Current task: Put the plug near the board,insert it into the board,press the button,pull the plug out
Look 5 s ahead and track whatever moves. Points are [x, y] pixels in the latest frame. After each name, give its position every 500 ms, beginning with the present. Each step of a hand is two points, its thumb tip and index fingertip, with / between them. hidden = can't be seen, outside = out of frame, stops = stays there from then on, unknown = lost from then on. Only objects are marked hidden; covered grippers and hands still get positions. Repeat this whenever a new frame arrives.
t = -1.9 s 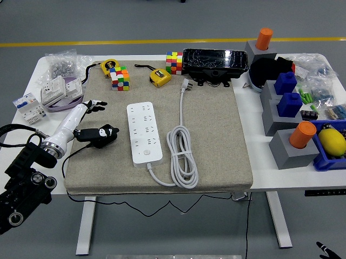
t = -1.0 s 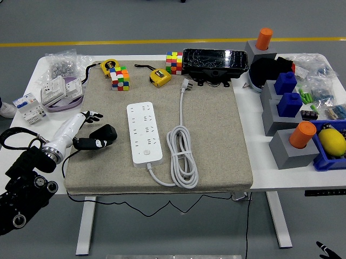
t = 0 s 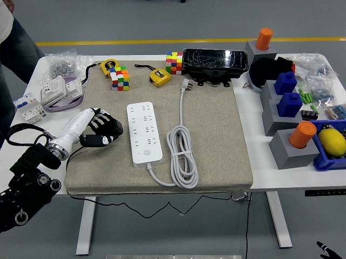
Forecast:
black power adapter plug: [109, 130] [118, 128] [124, 128] [125, 129] [123, 131] [123, 132] [123, 132] [123, 132] [124, 129] [126, 128] [129, 129]
left robot hand: [117, 136]/[112, 120] [126, 135]/[123, 117] [132, 134]/[130, 117] [132, 135]/[130, 118] [130, 137]/[128, 119] [130, 141]/[130, 110] [129, 136]/[121, 102] [133, 148]/[124, 124] [139, 146]/[130, 122] [148, 145]/[140, 121] [152, 147]/[145, 122]
human hand on the left: outside outside [106, 56]/[110, 71] [143, 85]/[143, 106] [144, 85]/[143, 106] [149, 87]/[144, 107] [155, 93]/[155, 114] [155, 94]/[154, 114] stops
human hand on the right: [8, 6]/[11, 12] [54, 3]/[59, 6] [82, 2]/[87, 2] outside outside outside outside outside outside outside outside

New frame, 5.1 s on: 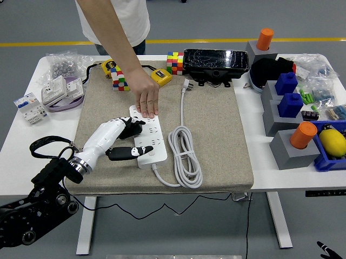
left robot hand: [153, 148]/[145, 123] [156, 151]/[149, 125] [156, 151]/[150, 126] [157, 151]/[151, 126] [159, 148]/[152, 123] [167, 153]/[162, 126] [164, 170]/[161, 146] [151, 169]/[157, 151] [145, 169]/[153, 152] [141, 169]/[150, 152] [146, 163]/[153, 146]
human hand on the left: [157, 95]/[157, 114] [157, 95]/[157, 114] [157, 95]/[156, 114] [160, 100]/[155, 115] [159, 109]/[138, 115] [158, 113]/[127, 118] [159, 113]/[127, 119] [159, 113]/[127, 119] [159, 112]/[127, 119] [159, 111]/[127, 119] [112, 83]/[97, 93]

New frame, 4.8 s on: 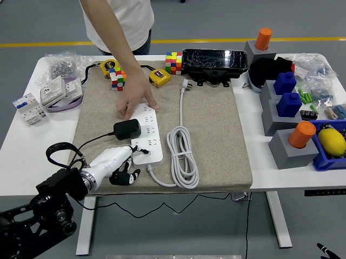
left robot hand: [139, 170]/[148, 153] [157, 153]/[161, 137] [158, 150]/[158, 136] [155, 152]/[154, 138] [144, 167]/[149, 150] [142, 171]/[149, 153] [148, 159]/[152, 144] [155, 132]/[153, 118] [148, 129]/[143, 104] [143, 135]/[138, 110] [141, 134]/[135, 117]
human hand on the left: [158, 108]/[126, 120] [42, 45]/[54, 53] outside outside [105, 13]/[111, 12] [102, 14]/[107, 14] stops
human hand on the right: outside [170, 42]/[176, 52] [152, 72]/[153, 84] [136, 96]/[135, 110] [134, 94]/[135, 110] stops

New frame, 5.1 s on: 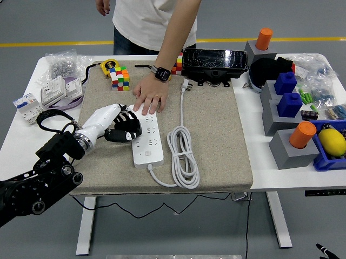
black power adapter plug: [128, 128] [132, 127] [116, 140] [117, 145] stops
left robot hand: [141, 133]/[135, 118] [143, 129]/[139, 115] [127, 123]/[123, 112] [111, 115]/[110, 108] [109, 100]/[101, 87] [99, 91]/[87, 80] [86, 90]/[75, 83] [79, 90]/[68, 85] [77, 90]/[66, 85] [74, 90]/[64, 85] [69, 91]/[59, 86]
human hand on the left: [102, 13]/[108, 13] [102, 13]/[108, 13] [101, 13]/[107, 13] [80, 11]/[87, 11] [79, 12]/[87, 12] outside outside outside outside outside outside
human hand on the right: [134, 94]/[135, 110] [135, 96]/[136, 110] [135, 96]/[135, 111] [130, 91]/[135, 110] [131, 90]/[135, 105] [83, 49]/[87, 59] outside outside outside outside outside

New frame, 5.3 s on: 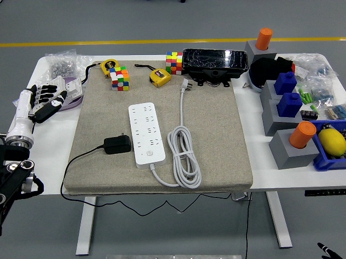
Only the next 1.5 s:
left robot hand: [66, 92]/[57, 87] [61, 101]/[53, 97] [60, 111]/[52, 107] [60, 114]/[52, 110]
right robot hand: [322, 257]/[318, 244] [321, 258]/[318, 247] [319, 258]/[316, 253] [319, 258]/[316, 253]

